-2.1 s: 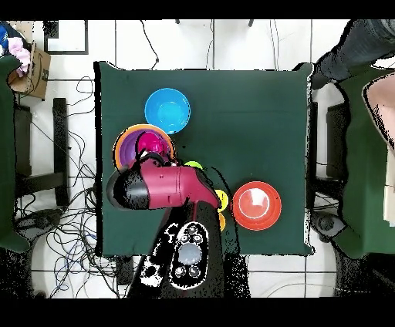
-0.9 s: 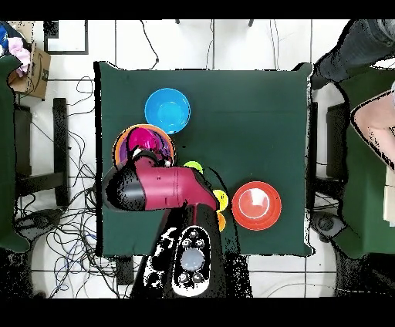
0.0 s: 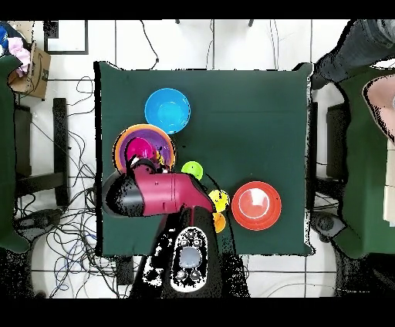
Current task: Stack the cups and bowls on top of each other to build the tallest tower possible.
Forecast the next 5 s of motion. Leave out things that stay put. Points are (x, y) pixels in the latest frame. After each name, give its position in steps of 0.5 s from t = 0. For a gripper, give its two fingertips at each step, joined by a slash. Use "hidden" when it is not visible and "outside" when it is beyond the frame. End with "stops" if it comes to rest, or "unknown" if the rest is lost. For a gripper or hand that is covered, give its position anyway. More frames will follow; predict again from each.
pink cup: (140, 152) (140, 154) (141, 155) (145, 154) (149, 152) (149, 153) (149, 160) (150, 162) (150, 161) (154, 168) (155, 175)
gripper: (157, 158)/(157, 158) (156, 160)/(156, 160) (157, 160)/(157, 160) (160, 160)/(160, 160) (162, 160)/(162, 160) (161, 160)/(164, 162) (157, 165)/(169, 170) (159, 169)/(171, 174) (152, 168)/(164, 173) (142, 160)/(155, 166) (144, 161)/(157, 167)

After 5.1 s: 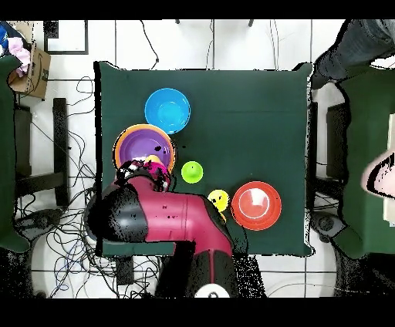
gripper: (146, 161)/(160, 168) (154, 166)/(167, 174) (160, 163)/(173, 172) (184, 155)/(196, 163) (191, 155)/(202, 161) (190, 160)/(201, 166) (189, 159)/(200, 164) (192, 158)/(204, 163) stops

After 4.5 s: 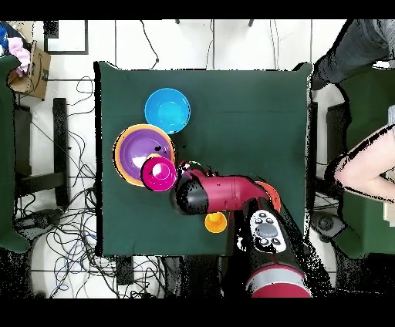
gripper: (193, 163)/(204, 167) (195, 159)/(206, 164) (200, 150)/(212, 155) (203, 146)/(215, 152) (205, 144)/(217, 149) (202, 126)/(214, 131) (196, 114)/(208, 119) (183, 104)/(195, 109) (177, 103)/(189, 108) (178, 107)/(189, 111) (181, 108)/(192, 113)

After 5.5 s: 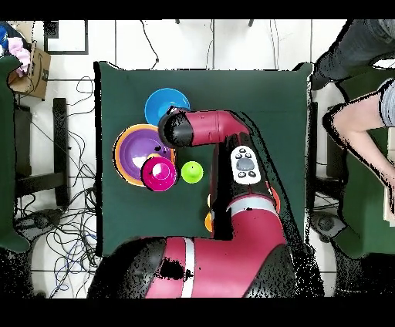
blue bowl: (168, 111) (168, 111) (168, 111) (168, 111) (168, 110) (170, 108) (175, 107) (188, 108) (210, 111) (221, 127) (197, 154)
gripper: (181, 111)/(192, 115) (181, 115)/(192, 120) (182, 120)/(192, 124) (181, 118)/(191, 122) (184, 117)/(189, 119) (186, 115)/(188, 116) (190, 114)/(190, 114) (211, 116)/(211, 116) (234, 120)/(234, 120) (254, 144)/(254, 144) (223, 165)/(223, 165)

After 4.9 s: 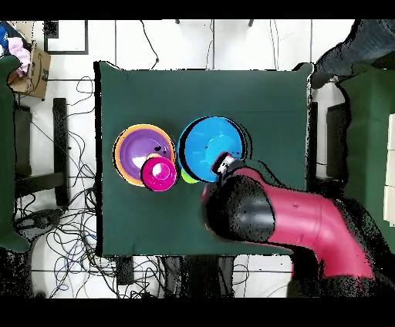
blue bowl: (211, 149) (165, 165) (138, 172) (134, 173) (141, 172) (152, 174) (153, 179) (154, 183) (150, 185) (147, 185) (146, 184)
gripper: (238, 160)/(238, 160) (194, 172)/(194, 172) (165, 178)/(165, 178) (159, 179)/(159, 179) (171, 177)/(171, 177) (178, 181)/(178, 181) (177, 186)/(177, 186) (177, 190)/(177, 190) (172, 191)/(172, 191) (170, 190)/(170, 190) (169, 189)/(169, 189)

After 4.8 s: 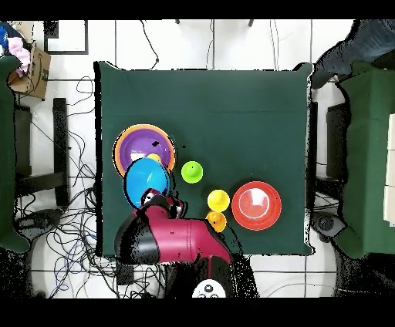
blue bowl: (146, 184) (147, 179) (148, 160) (157, 146) (172, 146) (173, 147) (161, 145) (149, 142) (149, 141) (149, 140) (144, 145)
gripper: (169, 190)/(169, 190) (169, 185)/(169, 185) (169, 167)/(169, 167) (166, 154)/(175, 158) (172, 155)/(183, 160) (172, 157)/(183, 163) (166, 156)/(176, 161) (164, 155)/(165, 155) (163, 155)/(164, 155) (161, 154)/(162, 155) (156, 161)/(157, 162)

